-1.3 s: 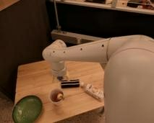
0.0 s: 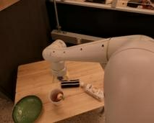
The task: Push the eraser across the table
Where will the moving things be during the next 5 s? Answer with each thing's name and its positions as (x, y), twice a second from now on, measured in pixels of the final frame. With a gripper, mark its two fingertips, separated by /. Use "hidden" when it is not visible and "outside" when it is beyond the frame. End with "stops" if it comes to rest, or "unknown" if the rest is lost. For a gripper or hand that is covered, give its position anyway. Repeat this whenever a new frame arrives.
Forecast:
black eraser with white stripes: (70, 84) (70, 84) (70, 84) (70, 84) (70, 84) (70, 84) (70, 84) (70, 84) (69, 82) (67, 78) (65, 75)
blue sponge: (58, 75) (58, 75) (58, 75) (58, 75) (58, 75) (58, 75) (58, 75) (58, 75) (58, 74) (57, 72) (56, 71)
robot's right gripper: (55, 79)/(70, 77) (55, 79)/(70, 77) (58, 78)/(73, 77) (63, 78)/(70, 78) (70, 84)/(71, 84) (70, 86)/(71, 86) (70, 87)/(71, 87) (71, 86)/(72, 86) (71, 83)/(72, 83) (68, 80)/(69, 80) (68, 76)/(68, 76)

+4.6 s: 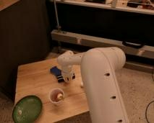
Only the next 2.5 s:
black eraser with white stripes: (66, 78) (65, 74) (62, 70) (61, 69) (58, 67) (54, 65)
blue sponge: (56, 72) (56, 70) (52, 68) (51, 67) (48, 65) (46, 63)
robot's right gripper: (68, 79)/(69, 79) (67, 75)/(68, 75) (65, 71)/(66, 71) (65, 71)/(66, 71) (62, 69)/(63, 69) (54, 64)/(55, 63)

